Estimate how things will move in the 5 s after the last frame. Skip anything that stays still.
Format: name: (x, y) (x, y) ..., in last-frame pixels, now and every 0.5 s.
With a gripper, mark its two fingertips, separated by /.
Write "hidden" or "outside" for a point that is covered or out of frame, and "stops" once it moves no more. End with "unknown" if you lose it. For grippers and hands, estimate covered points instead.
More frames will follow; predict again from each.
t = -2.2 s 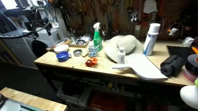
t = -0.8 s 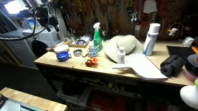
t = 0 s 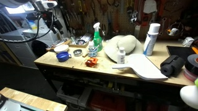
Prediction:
gripper: (63, 34)/(56, 34) (74, 42)/(68, 41) (76, 43)/(70, 41) (83, 38)/(77, 38) (84, 40)/(77, 39) (89, 43)/(82, 42) (90, 44)/(83, 43) (90, 45)/(84, 46) (91, 47)/(87, 47) (92, 48)/(88, 48) (91, 50)/(90, 50)

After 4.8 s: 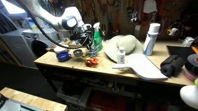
silver metal rod: (95, 49) (94, 49) (94, 47) (92, 45) (88, 51) (86, 54) (80, 57) (78, 59) stops
gripper: (91, 49)/(89, 49) (91, 50)/(90, 50) (91, 46)/(90, 47) (90, 41)/(89, 41) (92, 43)/(88, 45) (94, 45)/(87, 47) (96, 45)/(90, 45) (98, 48)/(94, 47) (95, 50)/(93, 49) (95, 51)/(93, 50) (95, 53)/(94, 52)

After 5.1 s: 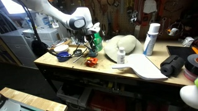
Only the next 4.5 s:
small light blue object: (93, 52) (93, 52) (93, 52) (93, 50) (88, 42) (81, 42) (78, 45) (77, 48) (77, 50) (78, 51)
gripper: (95, 52)/(94, 51) (95, 50)/(94, 50) (94, 50)/(94, 49) (94, 48)/(93, 48) (92, 44)/(91, 43) (85, 41)/(84, 40) (80, 43)/(79, 42) (78, 46)/(77, 45) (79, 48)/(78, 48) (80, 49)/(79, 49)

